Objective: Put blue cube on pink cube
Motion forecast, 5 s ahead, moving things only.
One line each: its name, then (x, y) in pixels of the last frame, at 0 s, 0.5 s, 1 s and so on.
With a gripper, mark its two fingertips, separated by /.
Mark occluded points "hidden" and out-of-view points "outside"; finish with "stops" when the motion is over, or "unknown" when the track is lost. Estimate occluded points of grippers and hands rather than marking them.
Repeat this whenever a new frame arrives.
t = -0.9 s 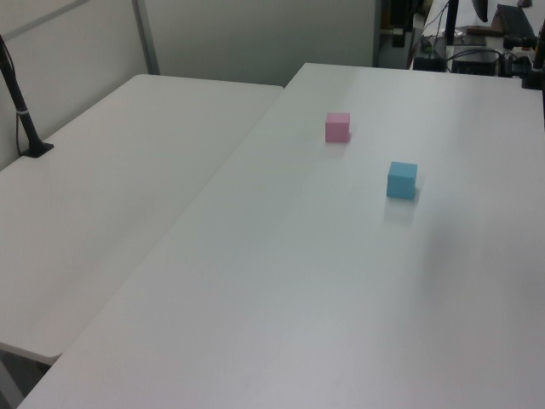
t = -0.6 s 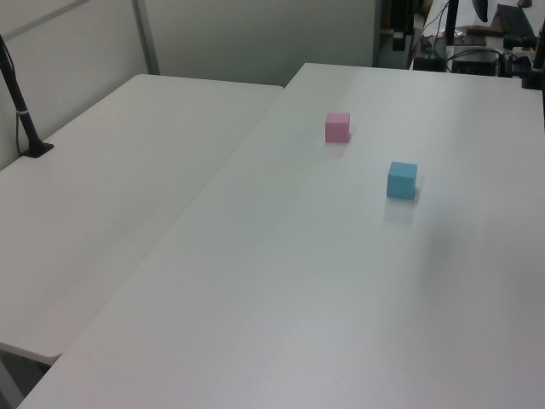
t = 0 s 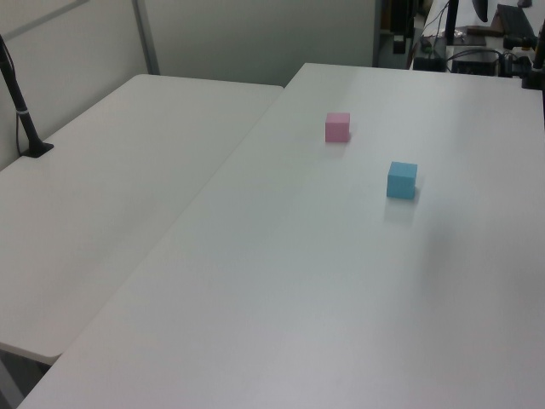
blue cube: (402, 181) (402, 181) (402, 181) (402, 181) (402, 181) (402, 181) (400, 179) (397, 115) (384, 83) (364, 85) (344, 99)
gripper: (407, 39)/(399, 54) (407, 40)/(399, 55) (397, 70)/(389, 87) (400, 99)/(394, 118) (407, 135)/(402, 157) (407, 162)/(405, 186) (405, 178)/(404, 193) (402, 107)/(400, 119) (393, 81)/(387, 93) (371, 81)/(364, 92) (351, 96)/(342, 107)

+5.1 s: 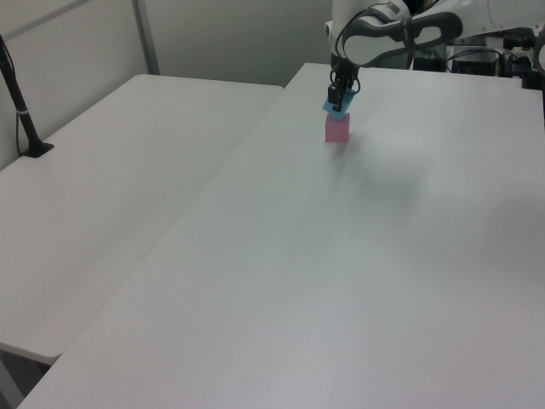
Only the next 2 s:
blue cube: (339, 103) (335, 109) (328, 107) stops
gripper: (347, 98)/(338, 110) (342, 105)/(334, 117) (347, 106)/(334, 125) (353, 89)/(338, 106) (370, 49)/(354, 64)

